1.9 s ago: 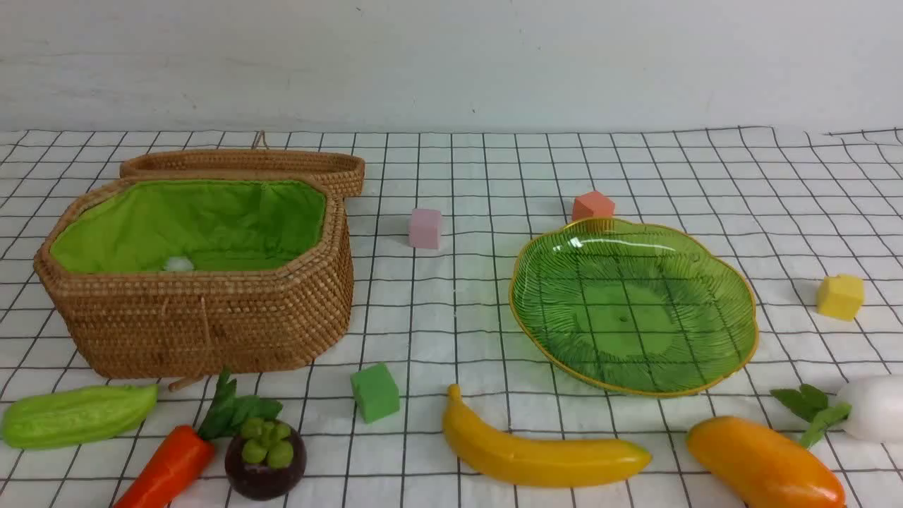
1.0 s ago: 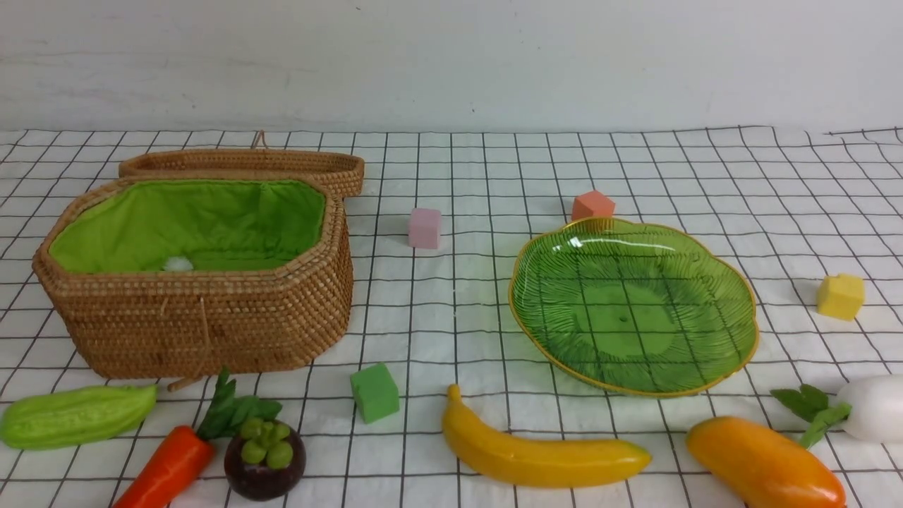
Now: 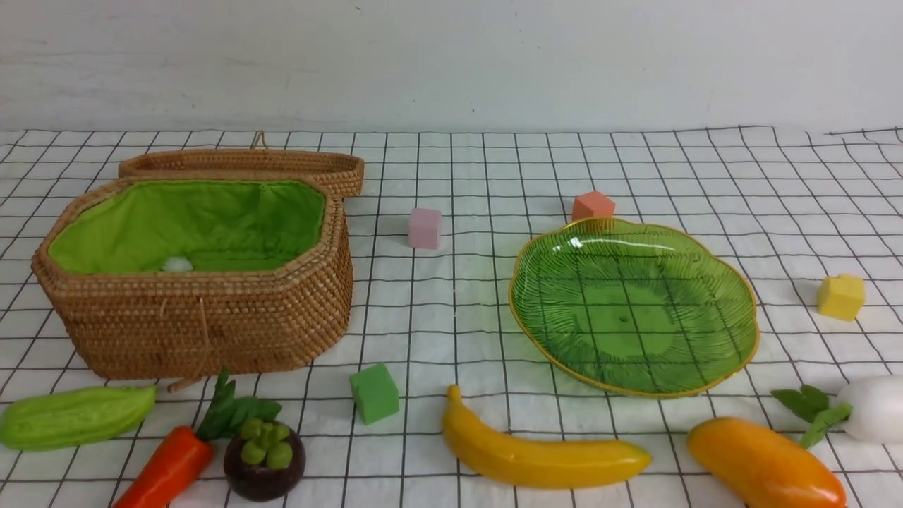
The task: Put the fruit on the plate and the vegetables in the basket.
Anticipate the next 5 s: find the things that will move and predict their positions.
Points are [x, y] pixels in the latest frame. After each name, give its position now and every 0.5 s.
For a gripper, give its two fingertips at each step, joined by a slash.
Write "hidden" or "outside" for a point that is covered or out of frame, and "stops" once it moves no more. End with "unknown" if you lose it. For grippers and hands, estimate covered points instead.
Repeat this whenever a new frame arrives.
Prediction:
purple mangosteen: [265, 460] [265, 460] [265, 460] [267, 454] [329, 397] [557, 251] [581, 329] [687, 343] [661, 337] [635, 332] [635, 332]
orange carrot with leaves: [186, 452] [186, 452] [186, 452] [186, 452] [186, 452] [186, 452] [186, 452] [186, 452] [181, 451] [175, 450] [163, 365]
robot's left gripper: outside outside [169, 369]/[222, 361] [228, 490]/[305, 493] [273, 420]/[341, 425] [538, 268]/[602, 278] [549, 299]/[621, 311] [295, 90]/[379, 111] [39, 430]/[114, 434] outside [133, 441]/[171, 450]

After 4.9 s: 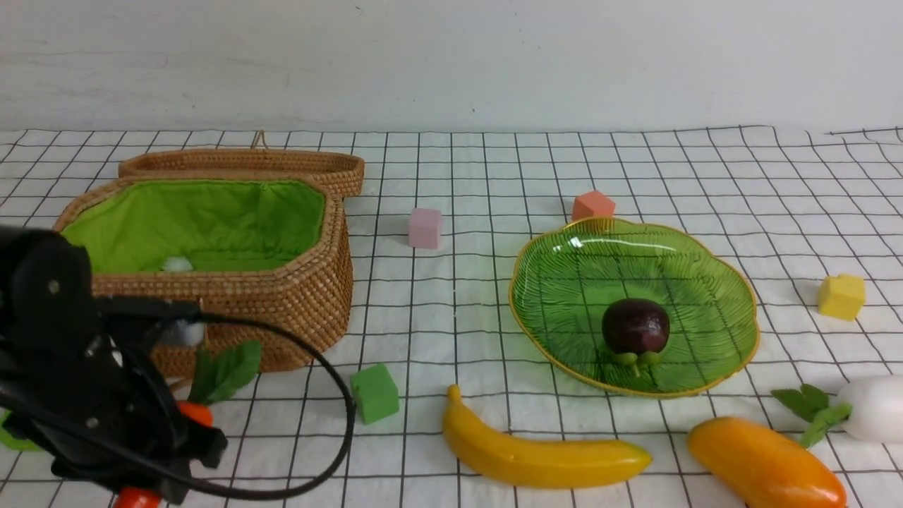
orange carrot with leaves: [179, 429] [99, 110] hidden hidden hidden hidden hidden hidden hidden hidden hidden
green bitter gourd: [78, 418] [78, 418] [78, 418] [78, 418] [77, 428] [95, 376] [135, 236] [161, 175] [166, 231] [169, 265] [169, 265]
robot's left gripper: [141, 492]/[179, 498] [90, 124]/[134, 130] [124, 139]/[194, 189] outside/[1, 322] [20, 457]/[54, 394] [29, 447]/[60, 395] outside/[46, 30] [151, 137]/[211, 130] outside outside outside

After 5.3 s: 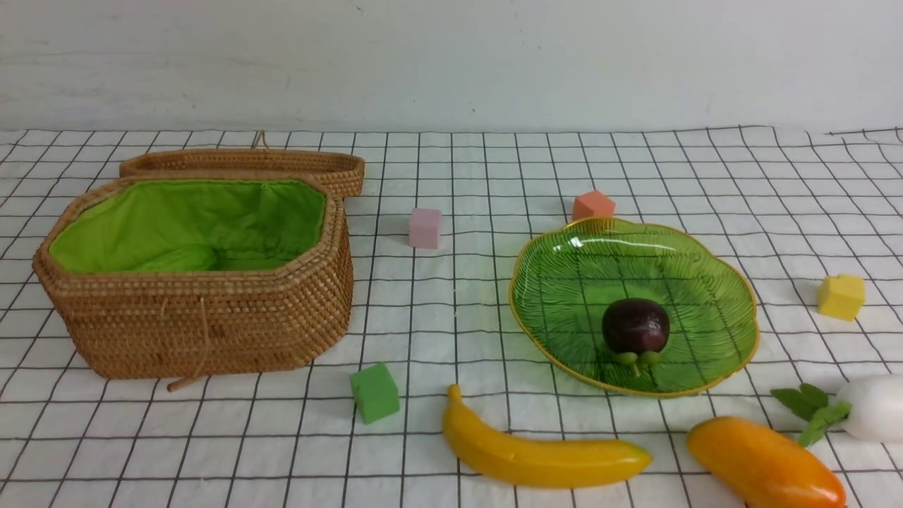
yellow banana: [536, 454] [536, 454] [536, 454] [536, 454] [536, 454] [536, 454] [533, 467] [555, 452] [622, 365] [689, 278] [660, 296]
robot's right gripper: outside outside outside outside outside [739, 306]/[767, 293] [513, 504]/[531, 433] outside/[506, 477] [570, 235]/[596, 219] [660, 255]/[693, 243] [720, 312]/[770, 280]

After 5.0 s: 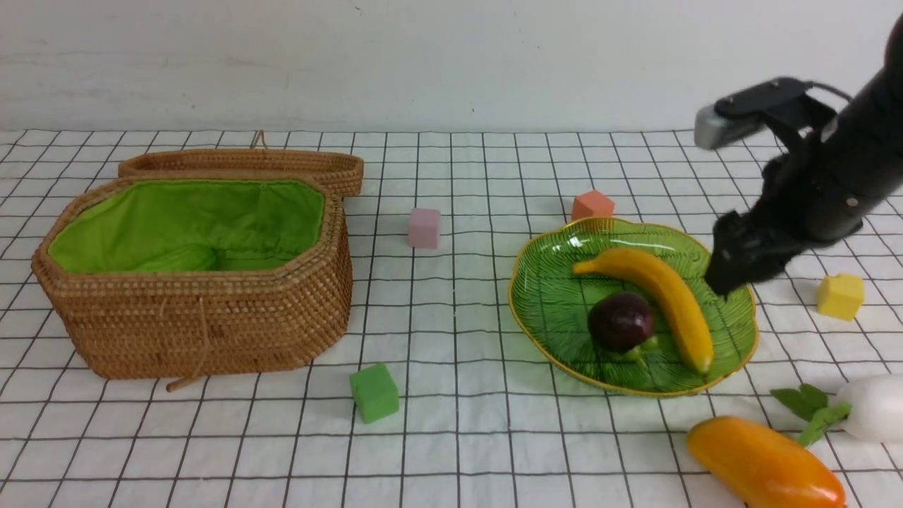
yellow banana: [660, 296] [658, 294] [657, 294] [657, 294] [645, 296] [639, 298] [639, 298] [639, 298] [640, 298] stops
orange mango: [765, 466] [774, 464] [774, 358] [739, 233] [716, 278] [707, 305] stops
white radish with leaves: [869, 409] [869, 409] [869, 409] [869, 409] [869, 409] [871, 412] [874, 418] [871, 355] [737, 313] [558, 287] [559, 295]
robot's right gripper: [711, 286]/[764, 256] [745, 475]/[788, 436] [738, 468]/[773, 432] [688, 235]/[742, 216] [686, 294]/[744, 273] [864, 250]/outside outside [862, 382]/outside [612, 153]/[654, 175] [512, 224]/[562, 235] [619, 185]/[665, 189]

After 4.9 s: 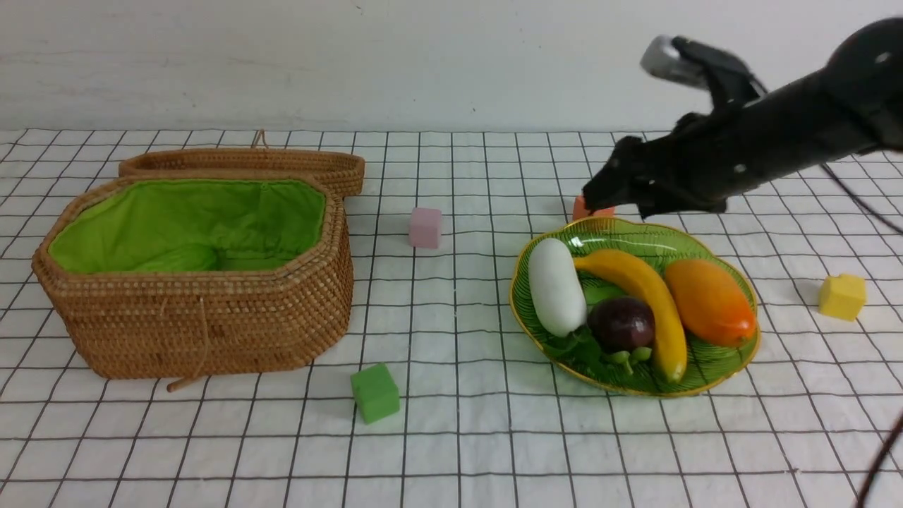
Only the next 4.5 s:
robot's right gripper: [590, 199]/[638, 203] outside outside outside outside outside stops

